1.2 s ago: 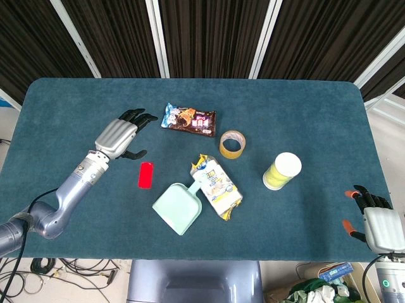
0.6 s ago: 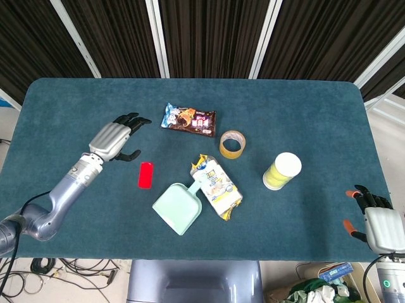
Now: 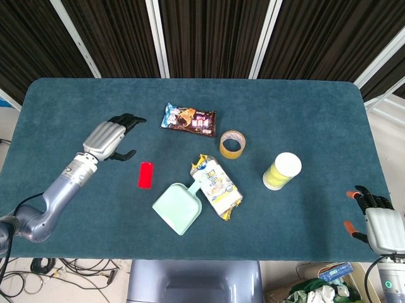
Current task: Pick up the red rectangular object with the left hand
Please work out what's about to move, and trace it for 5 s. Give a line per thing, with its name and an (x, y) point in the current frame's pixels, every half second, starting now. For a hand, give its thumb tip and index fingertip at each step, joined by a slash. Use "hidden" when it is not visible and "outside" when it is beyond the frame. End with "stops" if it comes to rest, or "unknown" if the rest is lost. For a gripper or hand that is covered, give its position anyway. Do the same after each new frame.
red rectangular strip: (146, 175) (146, 175) (146, 175) (146, 175) (146, 175) (146, 175) (146, 175) (146, 175) (146, 175) (145, 176) (131, 178)
left robot hand: (135, 151)/(146, 121) (107, 165)/(115, 147) (119, 167)/(126, 154) (139, 167)/(146, 155) (145, 168)/(150, 159) (147, 168)/(152, 160) (148, 169)/(152, 161) (148, 168)/(151, 162) (147, 167)/(150, 162) (146, 168)/(149, 164) (130, 171)/(132, 168)

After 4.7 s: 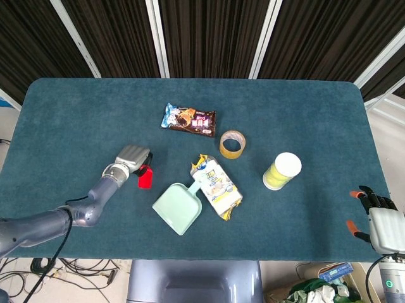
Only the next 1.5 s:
red rectangular strip: (145, 177) (119, 180) (140, 151) (173, 148)
left robot hand: (146, 169)/(147, 165) (116, 174)/(119, 170) (132, 144)/(134, 140) (166, 140)/(169, 136)

